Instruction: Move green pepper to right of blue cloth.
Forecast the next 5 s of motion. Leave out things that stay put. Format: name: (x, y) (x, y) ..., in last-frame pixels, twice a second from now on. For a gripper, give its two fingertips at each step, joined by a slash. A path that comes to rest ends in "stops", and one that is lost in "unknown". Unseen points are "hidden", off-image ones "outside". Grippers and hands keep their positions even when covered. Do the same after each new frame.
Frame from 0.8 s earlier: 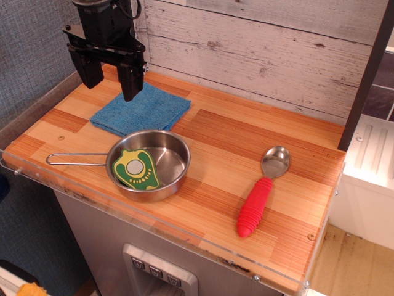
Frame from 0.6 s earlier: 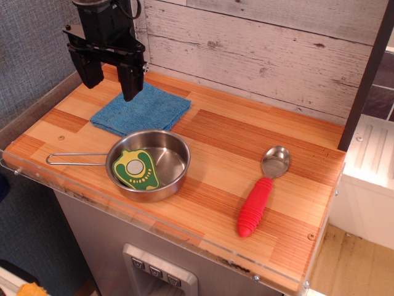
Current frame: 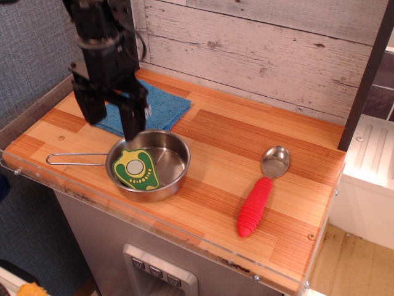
green toy pepper half: (136, 170) (136, 170) (136, 169) (139, 173) (129, 175) (123, 175) (132, 176) (134, 175) (134, 175) (135, 175) (131, 175)
steel pan with wire handle: (145, 165) (145, 165) (145, 165) (145, 166) (141, 169) stops
black robot gripper: (95, 123)/(131, 139) (110, 146)/(145, 166) (120, 156)/(154, 173) (127, 166)/(163, 182) (131, 168)/(156, 177) (137, 161)/(148, 165) (143, 140)/(151, 142) (131, 151)/(153, 159) (129, 159)/(164, 172) (127, 162)/(167, 177) (121, 167)/(154, 180)

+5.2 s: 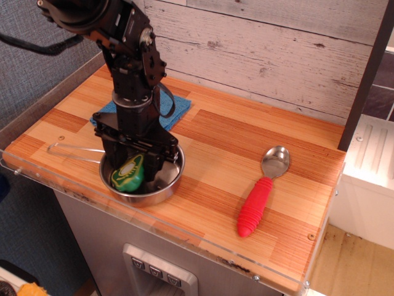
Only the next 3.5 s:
green toy pepper half: (128, 175) (125, 168) (147, 129) (197, 112) (223, 115) (234, 121) (238, 127) (241, 132)
black robot gripper: (118, 170)/(148, 181) (121, 168)/(146, 176) (144, 127)/(167, 135) (194, 111)/(215, 120) (216, 112)/(240, 121) (201, 109)/(230, 120) (166, 101)/(200, 114) (137, 95)/(177, 109)

